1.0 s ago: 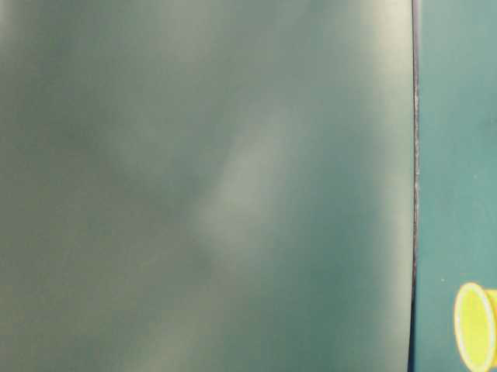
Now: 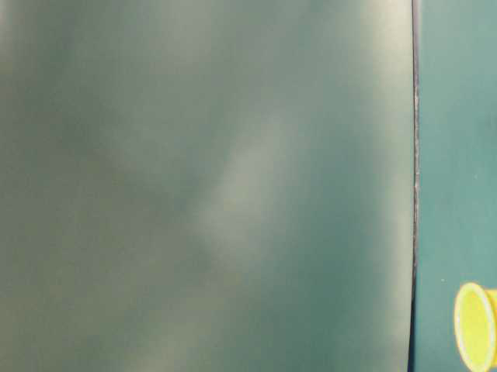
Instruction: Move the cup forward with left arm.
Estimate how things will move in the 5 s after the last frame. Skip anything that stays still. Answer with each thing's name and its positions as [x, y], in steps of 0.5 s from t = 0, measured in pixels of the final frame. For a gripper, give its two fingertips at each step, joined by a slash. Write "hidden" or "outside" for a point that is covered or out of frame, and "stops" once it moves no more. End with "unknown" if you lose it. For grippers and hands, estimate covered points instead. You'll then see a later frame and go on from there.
yellow plastic cup: [478, 327] [478, 327] [478, 327] [478, 327] [478, 325] [478, 313] [478, 302] [474, 301] [462, 317] [455, 334] [461, 350]
black robot gripper: outside outside outside outside [491, 362]/[495, 368] [492, 334]/[495, 347] [493, 307]/[495, 327] [487, 297]/[494, 319] [471, 312]/[488, 331] [458, 324]/[483, 339] outside

